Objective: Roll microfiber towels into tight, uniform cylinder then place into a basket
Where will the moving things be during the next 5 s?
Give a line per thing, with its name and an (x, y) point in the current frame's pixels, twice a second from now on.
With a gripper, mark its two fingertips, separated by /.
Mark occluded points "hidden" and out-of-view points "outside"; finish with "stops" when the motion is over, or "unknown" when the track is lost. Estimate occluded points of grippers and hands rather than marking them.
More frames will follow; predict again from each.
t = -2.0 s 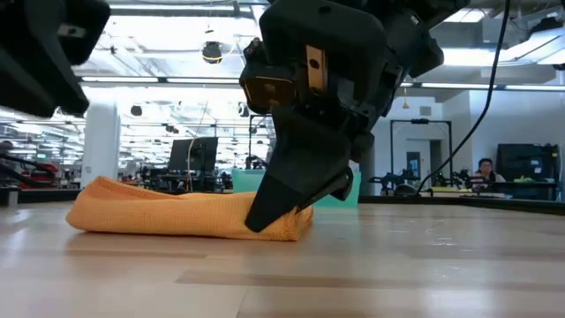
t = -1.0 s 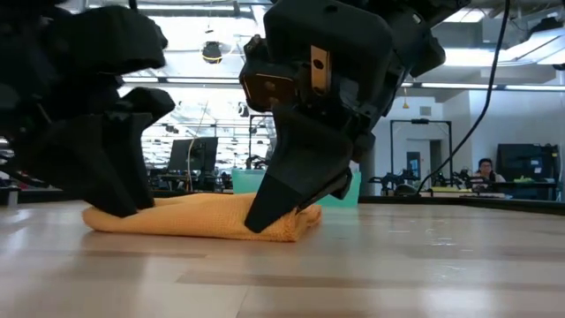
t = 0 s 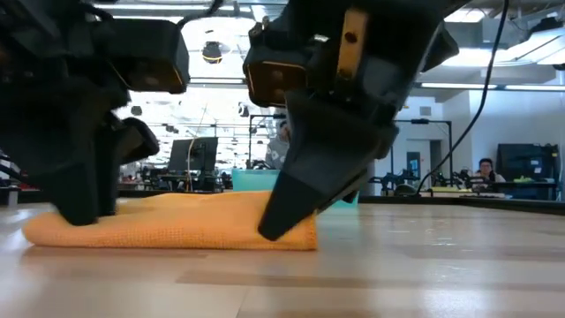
orange microfiber towel: (177, 221) (192, 223) (200, 223) (207, 220) (210, 218) (222, 223) (232, 225) (217, 222) (187, 217) (156, 211) (103, 224)
robot's left gripper: (85, 236)/(67, 235) (174, 162)/(161, 165) (167, 232)/(154, 242) (171, 137)/(161, 141) (99, 131)/(55, 130) (149, 229)/(100, 257) (134, 260)/(117, 273) (73, 234)/(71, 234) outside outside outside
robot's right gripper: (278, 256)/(278, 257) (303, 258)/(303, 260) (312, 252)/(311, 254) (319, 244)/(319, 245) (310, 241)/(310, 242) (309, 240)/(309, 241) (314, 240)/(314, 242) (334, 217)/(334, 220) (344, 195)/(344, 200) (286, 224)/(290, 232) (274, 202)/(284, 234)

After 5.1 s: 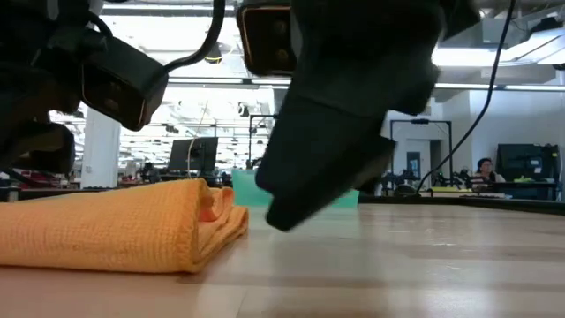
orange microfiber towel: (92, 228) (92, 226) (106, 221) (103, 216) (99, 214) (95, 213) (105, 209) (155, 209) stops
robot's left gripper: outside outside outside outside outside outside outside (77, 208)/(74, 207) stops
robot's right gripper: (264, 186)/(274, 226) (120, 89)/(129, 130) (178, 254)/(181, 254) (158, 209)/(167, 212) (143, 180)/(155, 188) (177, 217)/(187, 224) (270, 34)/(263, 40) (260, 93)/(252, 91) (228, 193)/(213, 153) (234, 242)/(227, 206) (231, 241)/(234, 218)

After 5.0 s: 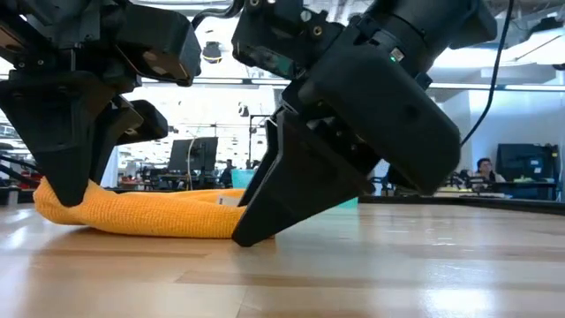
orange microfiber towel: (154, 212) (159, 205) (165, 207) (171, 212) (176, 216) (176, 217) (187, 222) (207, 227) (213, 225) (210, 215) (211, 215)
robot's left gripper: (78, 205)/(75, 205) (84, 181)/(81, 180) (87, 171)/(84, 170) (74, 174)/(54, 168) (50, 113)/(4, 96) (40, 112)/outside (99, 183)/(80, 181) (120, 248)/(113, 249) (99, 257)/(95, 258) (98, 258)/(97, 256) (111, 253)/(111, 250)
robot's right gripper: (231, 241)/(234, 218) (241, 240)/(243, 240) (216, 240)/(219, 243) (222, 244)/(226, 247) (223, 244)/(226, 247) (225, 244)/(228, 247) (225, 244)/(229, 248) (221, 240)/(228, 246) (211, 222)/(247, 260) (318, 143)/(330, 166) (245, 70)/(243, 93)

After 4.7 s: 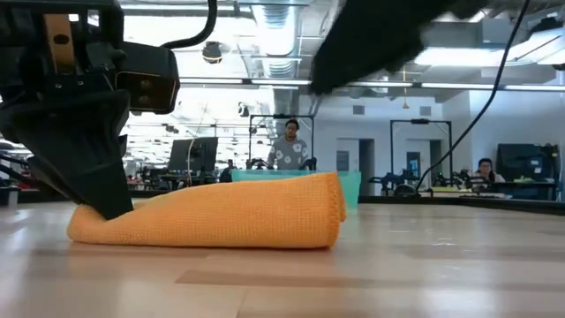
orange microfiber towel: (210, 215) (212, 215) (210, 219) (206, 219) (201, 219) (199, 218) (197, 216) stops
robot's left gripper: (105, 255)/(105, 253) (113, 252)/(113, 250) (115, 251)/(115, 249) (115, 251)/(115, 249) (109, 251)/(106, 250) (102, 253)/(89, 245) (134, 93)/(105, 62) (165, 145)/(142, 133) (167, 237)/(156, 239) (139, 262)/(125, 264) (131, 268)/(114, 271)
robot's right gripper: (302, 82)/(302, 103) (262, 170)/(253, 173) (266, 216)/(268, 212) (250, 240)/(270, 245) (252, 243)/(274, 250) (250, 243)/(272, 250) (244, 239)/(267, 249) (242, 238)/(266, 247) (241, 237)/(265, 247) (250, 190)/(274, 212) (324, 86)/(306, 96)

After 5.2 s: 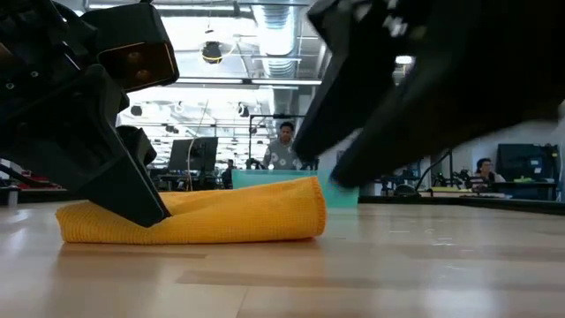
orange microfiber towel: (194, 215) (192, 216) (190, 217) (192, 220) (189, 229) (167, 234) (164, 234) (163, 231) (167, 231) (159, 220) (144, 210)
robot's left gripper: (131, 268)/(113, 272) (130, 268)/(111, 273) (129, 268)/(106, 275) (110, 244)/(78, 249) (48, 230)/outside (42, 75)/outside (81, 101)/(3, 93) (91, 118)/outside (91, 250)/outside (59, 271)/(49, 274) outside
robot's right gripper: (323, 180)/(288, 152) (298, 232)/(275, 196) (287, 266)/(280, 240) (273, 264)/(274, 263) (274, 255)/(276, 260) (273, 255)/(275, 260) (263, 249)/(266, 254) (254, 242)/(257, 248) (256, 243)/(259, 248) (288, 252)/(289, 258) (303, 207)/(303, 224)

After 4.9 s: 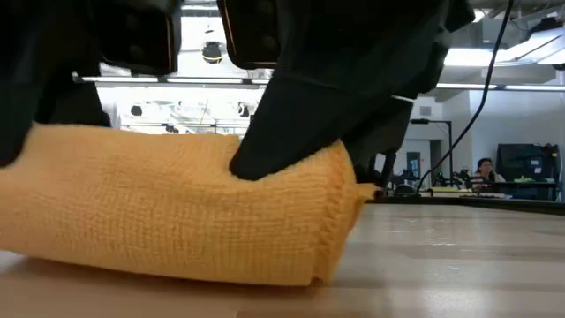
orange microfiber towel: (146, 205) (139, 231) (137, 236) (137, 230) (142, 230) (173, 224) (221, 219) (218, 222) (220, 220) (231, 210) (235, 208)
robot's left gripper: outside outside outside outside outside (75, 274)/(74, 271) (128, 261)/(128, 258) (131, 258)/(131, 255) (132, 262)/(130, 247) (154, 209)/(141, 185) (177, 76)/(153, 45)
robot's right gripper: (298, 200)/(298, 216) (298, 218)/(300, 239) (345, 208)/(344, 270) outside outside (239, 19)/(239, 25) (290, 168)/(291, 170) (298, 218)/(299, 219) (311, 229)/(311, 230) (317, 237)/(317, 238) (317, 238)/(317, 239)

